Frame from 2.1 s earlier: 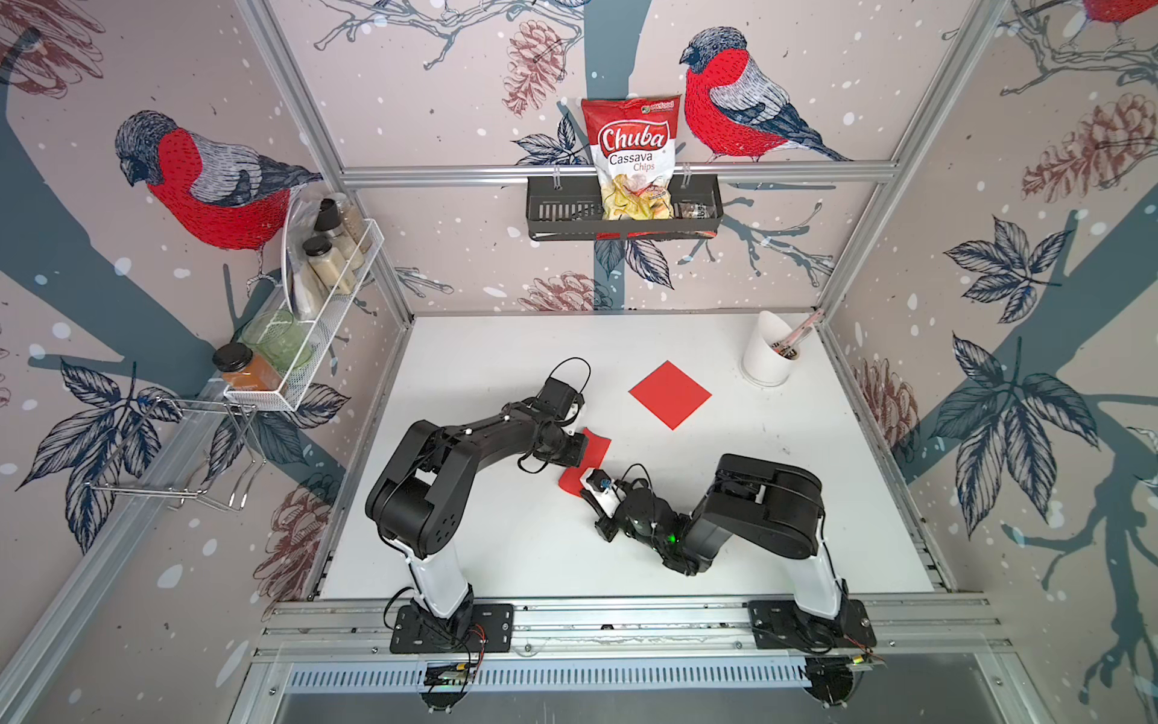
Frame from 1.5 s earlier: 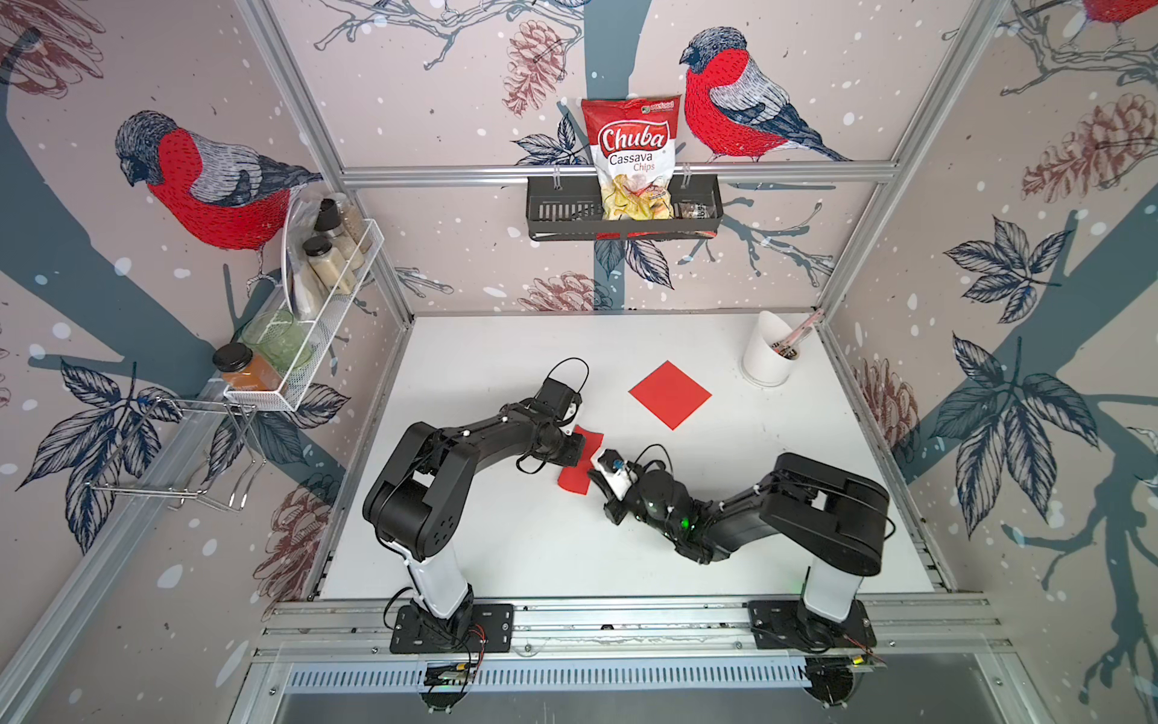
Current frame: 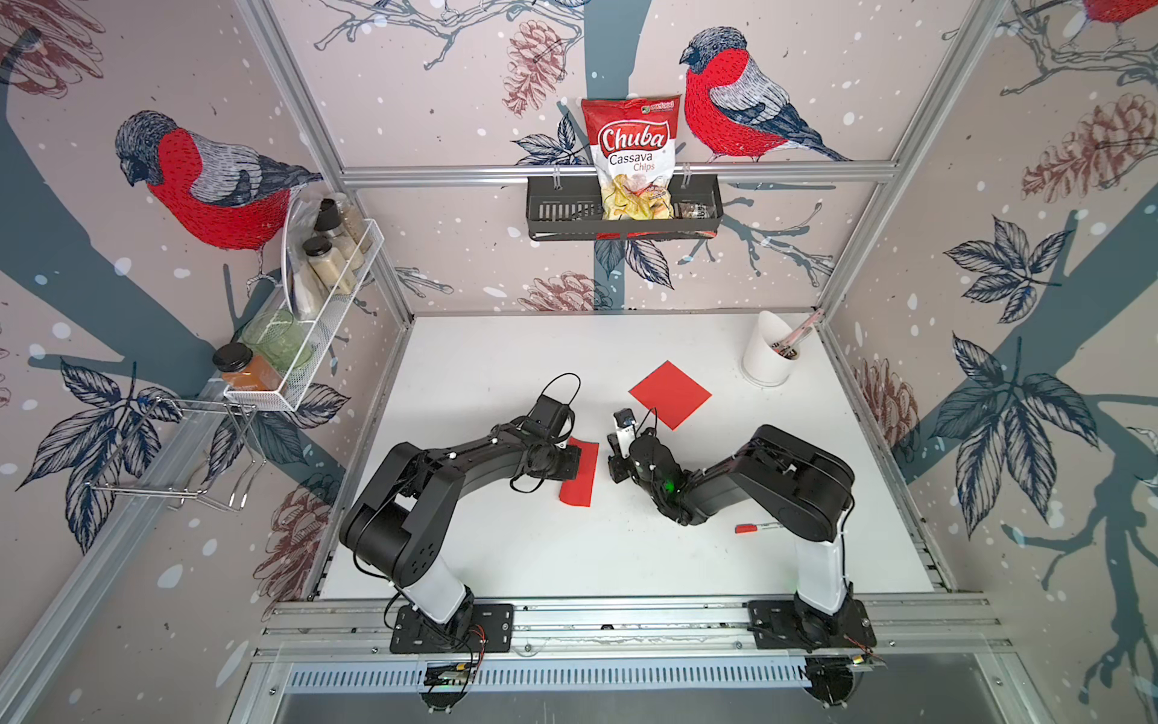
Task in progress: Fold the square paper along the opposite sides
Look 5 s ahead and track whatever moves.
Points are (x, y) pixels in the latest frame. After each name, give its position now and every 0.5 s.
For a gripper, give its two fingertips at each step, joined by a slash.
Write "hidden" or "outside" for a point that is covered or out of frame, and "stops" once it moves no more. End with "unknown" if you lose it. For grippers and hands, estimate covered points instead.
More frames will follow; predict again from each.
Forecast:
pre-folded red paper rectangle: (579, 472) (577, 472) (577, 472) (577, 471) (575, 471) (575, 471) (561, 454) (550, 410) (554, 393) stops
robot's left gripper: (571, 469)/(571, 469) (570, 469)/(571, 469) (569, 468)/(570, 468) (569, 468)/(569, 468) (568, 467)/(568, 467) (567, 466)/(567, 466) (554, 447)/(554, 447) (546, 402)/(546, 402) (549, 386)/(550, 386) (533, 383)/(555, 386) (522, 345)/(551, 344)
robot's right gripper: (608, 438)/(609, 438) (587, 460)/(587, 460) (598, 463)/(599, 463) (585, 483)/(585, 483) (585, 485)/(585, 484) (583, 499)/(584, 498) (608, 473)/(609, 472) (626, 451)/(627, 450) (627, 448)/(628, 447) (631, 444)/(631, 444) (637, 388)/(650, 386)

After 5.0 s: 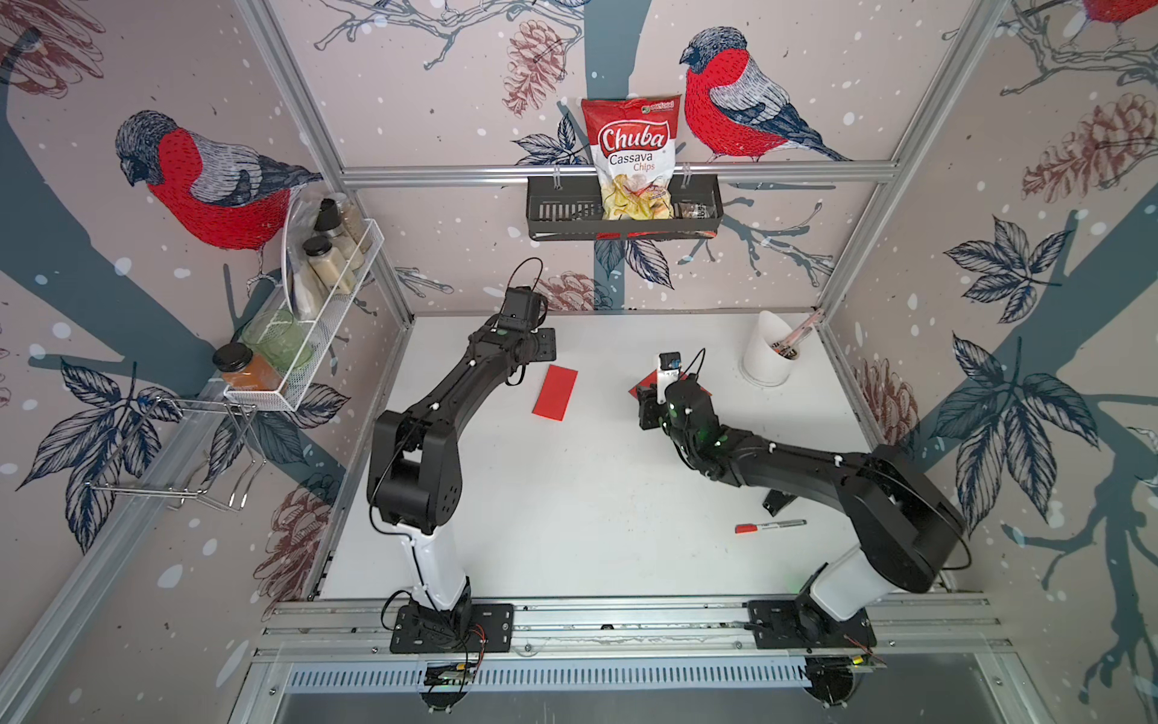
red square paper: (669, 395) (669, 395) (657, 407) (626, 465) (637, 484) (635, 483) (624, 483) (613, 481) (603, 480) (604, 456) (606, 431)
robot's left gripper: (522, 345)/(551, 344) (515, 368)/(557, 363) (505, 371)/(545, 359) (530, 412)/(568, 404) (547, 451)/(584, 443) (575, 462)/(611, 455) (580, 460)/(614, 453) (578, 461)/(612, 454) (585, 458)/(600, 454) (591, 428)/(595, 427) (592, 375)/(597, 375)
robot's right gripper: (638, 388)/(650, 386) (650, 375)/(671, 375) (637, 373)/(662, 371) (592, 456)/(615, 444) (618, 434)/(648, 426) (654, 480)/(683, 482) (627, 478)/(651, 476) (617, 476)/(639, 473) (614, 480)/(635, 475) (635, 435)/(657, 434) (644, 406)/(653, 412)

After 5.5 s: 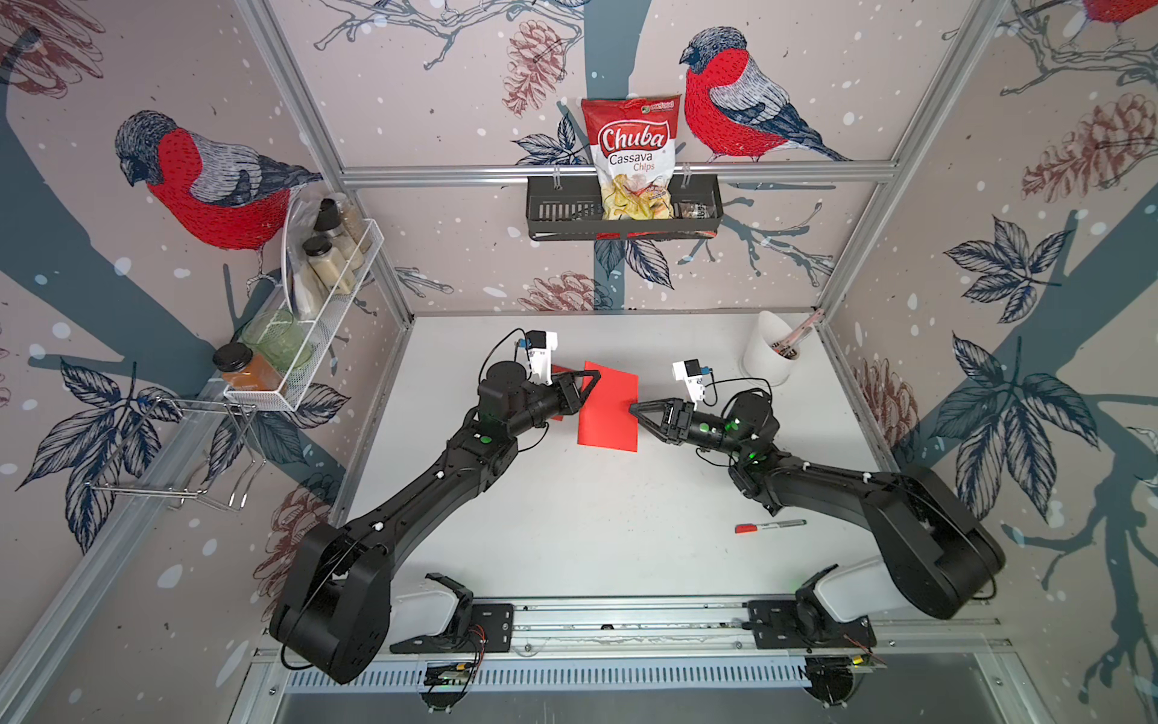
red square paper: (608, 407) (618, 392) (625, 375) (617, 380) (622, 380) (622, 382) (621, 385) (619, 388) (617, 392) (624, 391) (632, 390)
robot's left gripper: (595, 374)/(599, 374) (578, 366)/(595, 364) (586, 382)/(596, 380) (587, 385)/(590, 388) (588, 390)/(589, 392) (588, 390)/(589, 390) (603, 388)/(603, 389) (604, 390)/(604, 390) (597, 389)/(598, 389) (599, 395)/(599, 395) (600, 404)/(600, 404)
robot's right gripper: (631, 408)/(631, 412) (636, 391)/(636, 391) (649, 372)/(649, 372) (648, 378)/(648, 378) (656, 377)/(656, 377) (655, 379)/(655, 379) (662, 379)/(670, 377) (639, 374)/(643, 374) (644, 391)/(641, 384) (640, 392)/(640, 382) (650, 376)/(657, 370)

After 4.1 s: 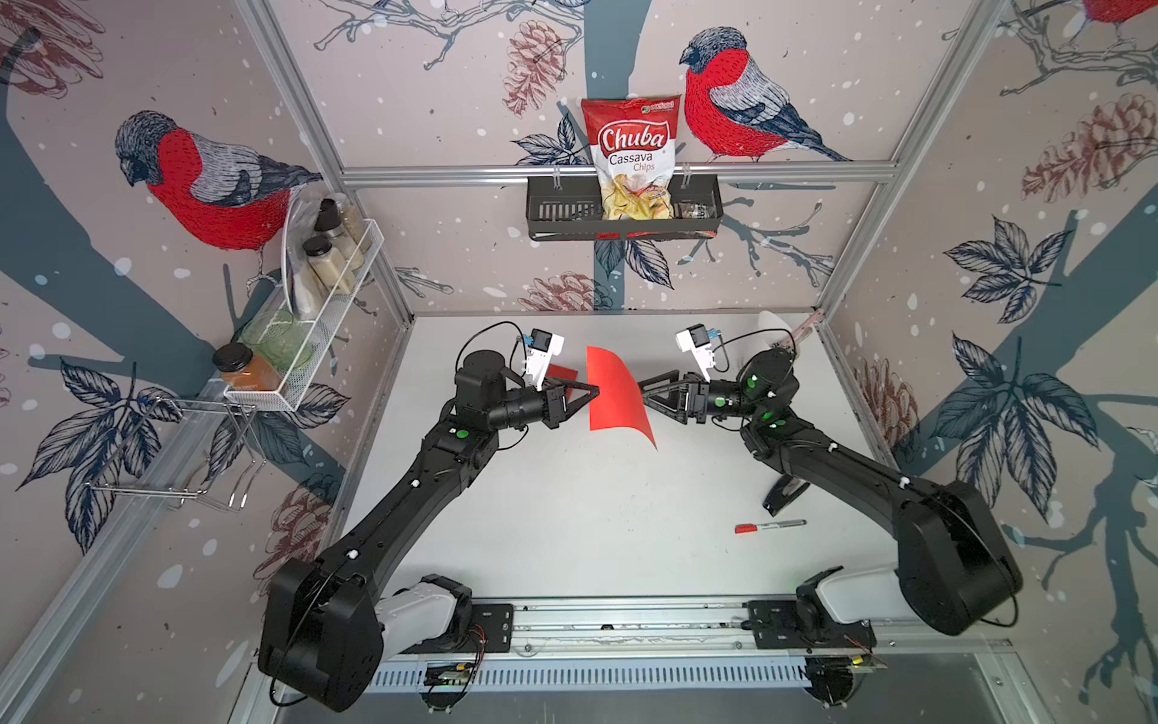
robot's right gripper: (640, 396)/(636, 387) (648, 382)/(650, 374) (648, 381)/(655, 374) (651, 409)/(651, 391) (632, 410)/(627, 388) (621, 399)/(613, 381) (618, 398)/(610, 386) (656, 370)/(658, 358) (637, 372)/(644, 374) (646, 386)/(642, 381) (648, 397)/(637, 384)

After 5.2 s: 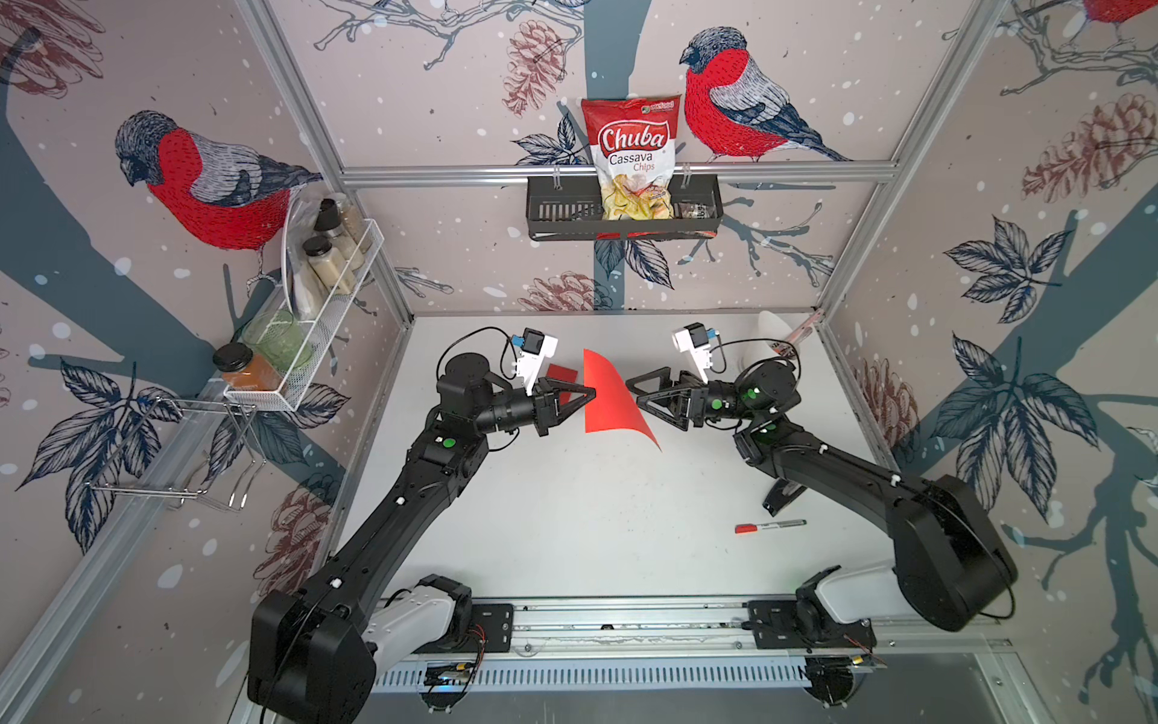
robot's right gripper: (638, 400)/(627, 384) (642, 378)/(643, 370) (645, 383)/(648, 374) (647, 401)/(648, 385) (631, 411)/(629, 389) (617, 406)/(615, 388) (614, 402)/(611, 390) (616, 399)/(614, 392) (618, 396)/(616, 392) (618, 396)/(617, 393) (610, 402)/(609, 398)

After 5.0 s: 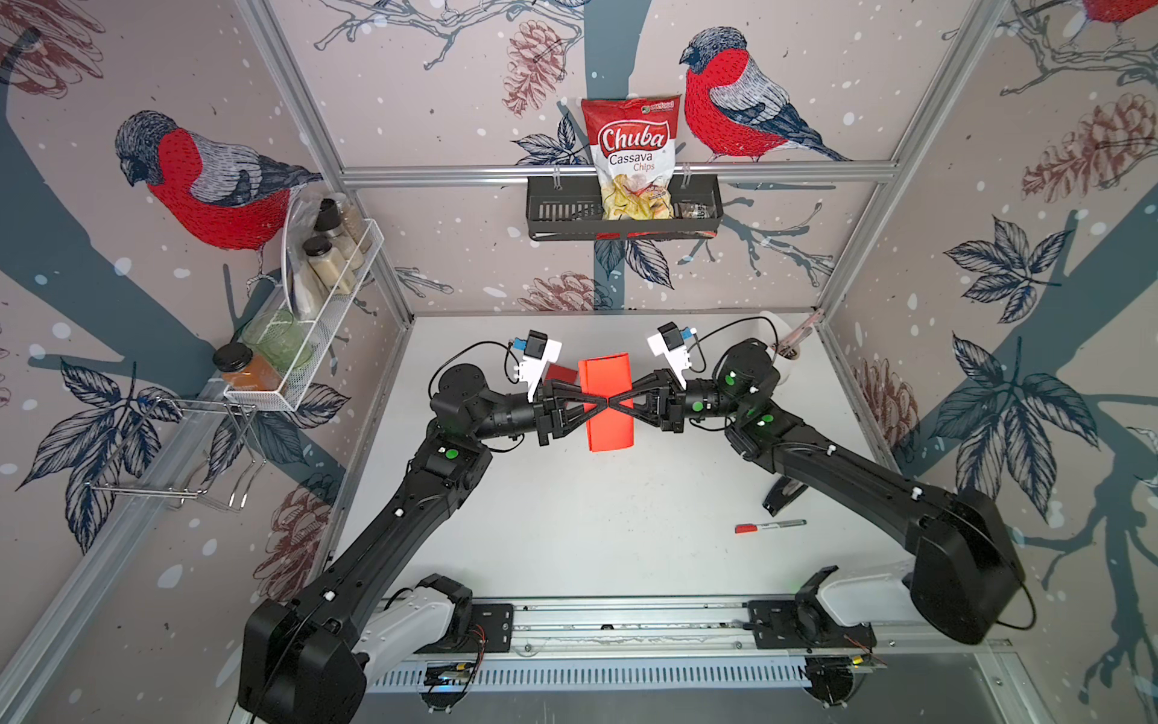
red square paper: (606, 402) (604, 403) (603, 404) (605, 409) (608, 419) (609, 421) (610, 419) (610, 412) (610, 405) (616, 412) (622, 446)
robot's left gripper: (603, 396)/(605, 402) (604, 397)/(606, 401) (604, 397)/(604, 398) (605, 403)/(605, 403) (609, 411)/(609, 412) (609, 412)/(609, 412) (609, 409)/(609, 409) (607, 395)/(607, 395) (607, 394)/(607, 394) (608, 393)/(608, 393) (621, 459)/(622, 459)
robot's right gripper: (610, 402)/(609, 398) (603, 405)/(603, 401) (603, 407)/(602, 403) (615, 407)/(612, 396) (619, 396)/(618, 394) (628, 393)/(619, 378) (628, 386)/(619, 372) (617, 422)/(614, 416) (622, 439)/(616, 423) (625, 445)/(623, 437) (668, 459)/(669, 457)

